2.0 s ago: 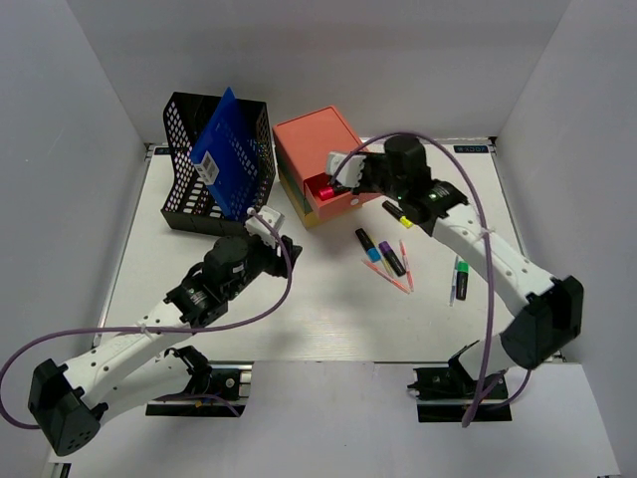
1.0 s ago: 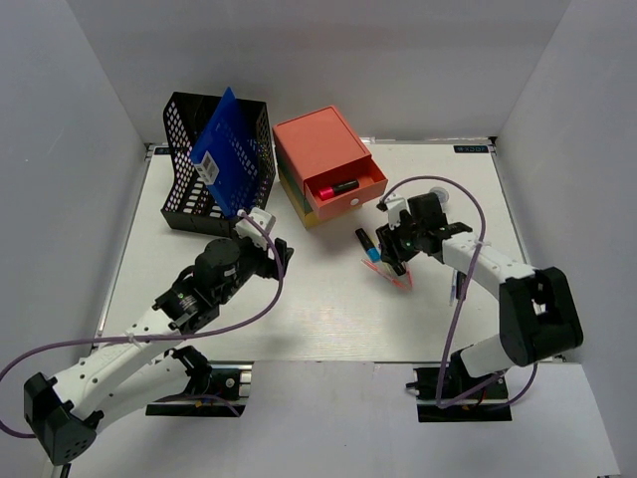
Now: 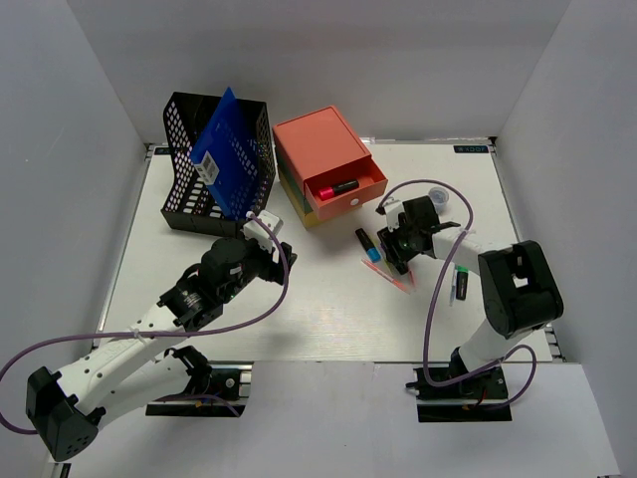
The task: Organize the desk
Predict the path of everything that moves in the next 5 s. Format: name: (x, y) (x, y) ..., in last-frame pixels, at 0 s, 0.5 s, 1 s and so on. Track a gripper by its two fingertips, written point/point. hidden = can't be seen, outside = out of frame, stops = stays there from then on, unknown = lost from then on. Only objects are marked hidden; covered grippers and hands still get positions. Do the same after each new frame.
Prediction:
purple highlighter: (395, 258) (396, 256) (401, 210) hidden hidden (355, 186) stops
thin pink pen: (409, 265) (418, 262) (432, 257) stops
robot's left gripper: (269, 239)/(295, 254) (269, 239)/(295, 254) (269, 239)/(295, 254) (269, 239)/(295, 254) (269, 238)/(295, 254) (269, 239)/(295, 254) (286, 247)/(294, 252) (342, 259)/(364, 269) (368, 265)/(382, 267) (367, 252)/(383, 252) (362, 249)/(379, 250)
robot's right gripper: (388, 258)/(399, 251) (391, 256)/(398, 251) (397, 208)/(403, 201) (372, 178)/(375, 168) (349, 179)/(349, 167) (356, 169)/(360, 153) (443, 220)/(450, 218) (437, 240)/(461, 239) (439, 238)/(458, 238) stops

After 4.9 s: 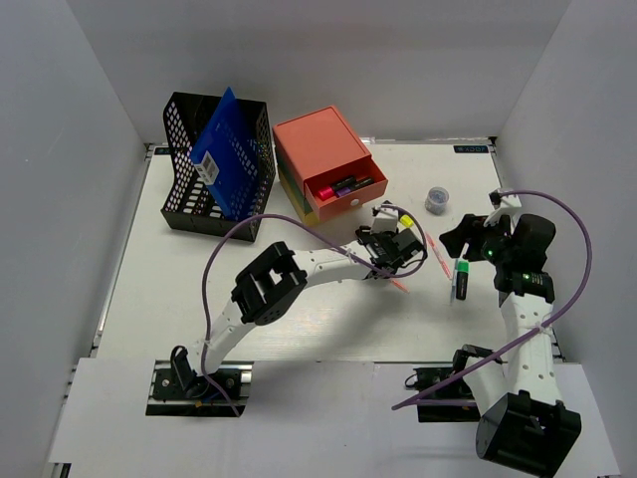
blue highlighter: (367, 245) (367, 245) (365, 245) (363, 246) (362, 246) hidden hidden hidden (329, 192) stops
robot's left gripper: (363, 249)/(380, 250) (362, 248)/(377, 248) (358, 250)/(372, 250) (358, 250)/(366, 250) (364, 249)/(373, 252) (394, 249)/(400, 256) (352, 175)/(359, 182) (323, 174)/(330, 181) (322, 178)/(331, 188) (320, 180)/(320, 180) (280, 209)/(304, 222)
robot's right gripper: (441, 235)/(460, 234) (442, 236)/(461, 235) (442, 236)/(461, 235) (442, 236)/(461, 235) (442, 236)/(461, 235) (442, 236)/(461, 235) (442, 236)/(460, 235) (441, 236)/(459, 235) (437, 238)/(458, 236) (445, 243)/(450, 242) (458, 268)/(479, 266)

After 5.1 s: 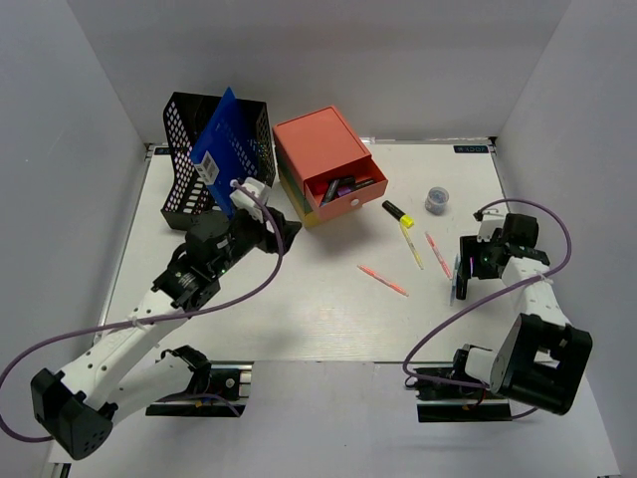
green highlighter: (462, 281) (462, 281) (465, 280) (468, 280) (451, 228) (388, 179) hidden hidden (338, 187) stops
robot's left gripper: (275, 209)/(300, 222) (269, 201)/(295, 214) (268, 201)/(294, 213) (265, 202)/(291, 215) (267, 204)/(293, 222) (259, 208)/(288, 226) stops
robot's right gripper: (460, 271)/(481, 270) (459, 282)/(479, 281) (459, 281)/(475, 280) (463, 280)/(472, 279) (446, 229)/(454, 225) (390, 179)/(394, 169) (342, 174)/(343, 164) (341, 180)/(342, 162) (403, 132)/(403, 132) (407, 187)/(419, 180) (395, 198)/(410, 188)

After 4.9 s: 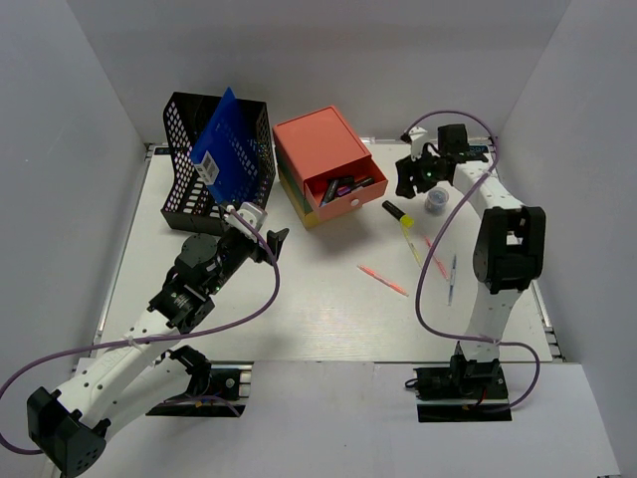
yellow highlighter: (397, 214) (397, 214) (397, 214) (399, 213) (401, 212) hidden hidden hidden (354, 183) (354, 183) hidden
robot's left gripper: (259, 209)/(288, 228) (259, 209)/(288, 228) (260, 209)/(288, 228) (260, 209)/(288, 228) (260, 209)/(288, 228) (260, 209)/(289, 229) (260, 209)/(289, 229) (267, 213)/(285, 226) (324, 227)/(324, 227) (346, 217)/(346, 217) (333, 204)/(333, 204)
robot's right gripper: (397, 193)/(411, 184) (391, 207)/(405, 196) (390, 217)/(404, 208) (398, 215)/(403, 211) (405, 202)/(411, 198) (382, 153)/(387, 144) (348, 178)/(348, 167) (345, 173)/(346, 169) (398, 194)/(398, 194) (404, 226)/(404, 226) (405, 227)/(405, 227)

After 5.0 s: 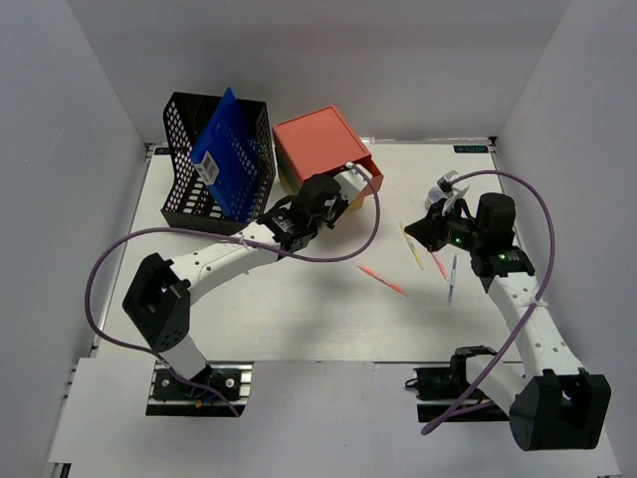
coral red drawer: (339, 181) (332, 170) (328, 165) stops
robot's left gripper: (333, 198)/(333, 199) (329, 192)/(331, 193) (324, 180)/(330, 184) (328, 185)/(332, 187) (276, 210)/(304, 225) (277, 228)/(304, 243) stops
robot's right gripper: (405, 227)/(405, 227) (407, 227)/(407, 227) (410, 226)/(410, 226) (408, 228)/(409, 228) (371, 242)/(380, 234) (336, 215)/(351, 212) (330, 201)/(342, 203) (332, 194)/(343, 197) (332, 193)/(341, 196) (333, 192)/(337, 193) (344, 201)/(348, 202)

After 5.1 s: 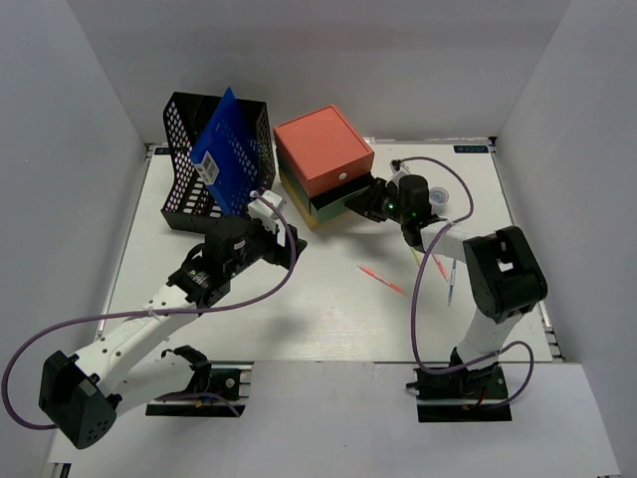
small clear jar of paper clips: (436, 200) (436, 200) hidden hidden (436, 200) (436, 199) (435, 189) (412, 172) (362, 180) (338, 191) (338, 197)
robot's right gripper: (348, 203)/(351, 204) (354, 213)/(358, 214) (358, 211)/(374, 212) (407, 203)/(422, 202) (426, 184)/(454, 182) (424, 199)/(451, 196) (431, 200)/(449, 196) (418, 165)/(437, 155) (357, 190)/(369, 175) (335, 200)/(346, 183) (337, 203)/(348, 186)

